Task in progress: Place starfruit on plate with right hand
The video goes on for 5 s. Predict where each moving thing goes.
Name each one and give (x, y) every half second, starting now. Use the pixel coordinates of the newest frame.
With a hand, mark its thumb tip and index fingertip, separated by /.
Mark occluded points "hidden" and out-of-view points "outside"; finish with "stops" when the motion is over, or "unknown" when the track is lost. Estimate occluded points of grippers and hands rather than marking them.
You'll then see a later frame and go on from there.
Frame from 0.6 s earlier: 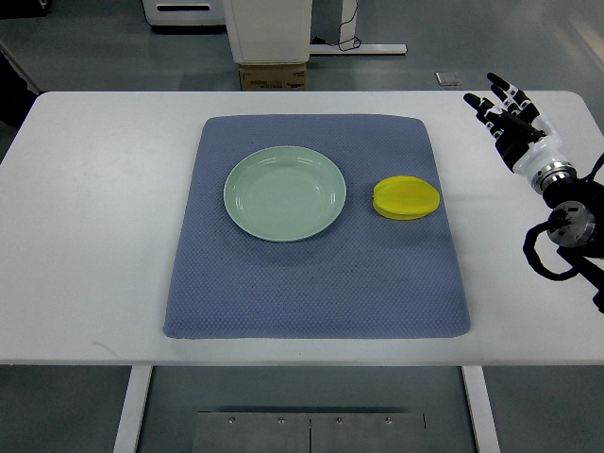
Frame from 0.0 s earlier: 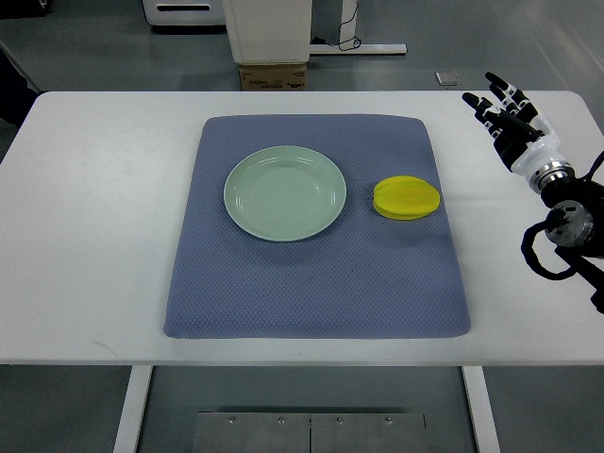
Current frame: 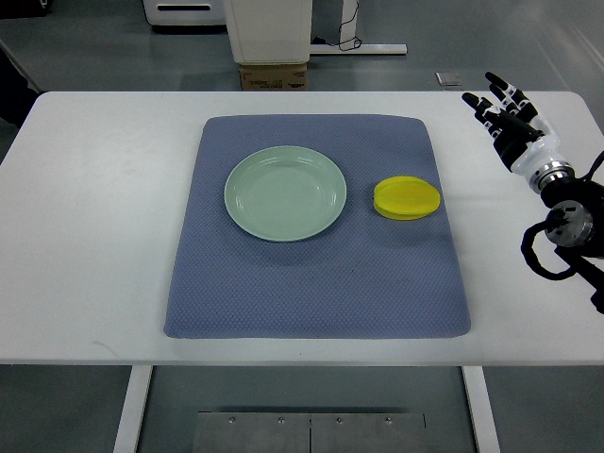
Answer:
right robot hand: (463, 95)/(486, 74) (470, 95)/(493, 74) (477, 95)/(500, 74) (482, 92)/(506, 71) (482, 85)/(508, 62) (478, 85)/(504, 59) (428, 148)/(441, 101) (401, 195)/(402, 138) (395, 226)/(385, 170) (390, 228)/(380, 174) (396, 227)/(385, 182)

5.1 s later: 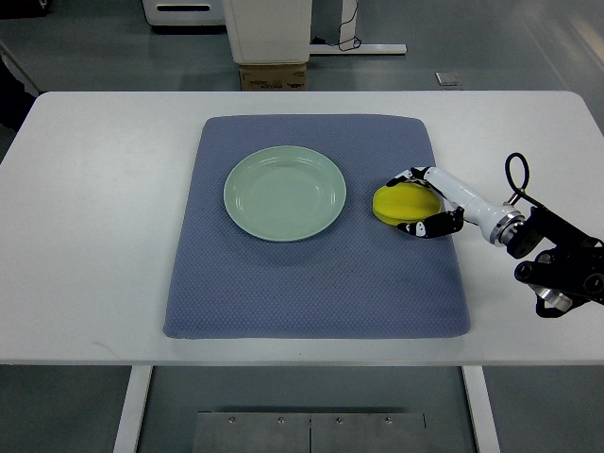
yellow starfruit: (407, 205) (407, 194) (410, 178) (424, 141) (380, 146) (320, 156) (293, 169) (292, 190) (295, 200) stops
right robot hand: (398, 226)/(387, 185) (397, 212)/(388, 173) (400, 193)/(393, 156) (412, 156)/(406, 117) (369, 162)/(364, 122) (310, 171)/(305, 131) (283, 184)/(279, 145) (278, 199)/(274, 148) (279, 167)/(282, 110) (310, 148)/(325, 99) (376, 126)/(399, 95)

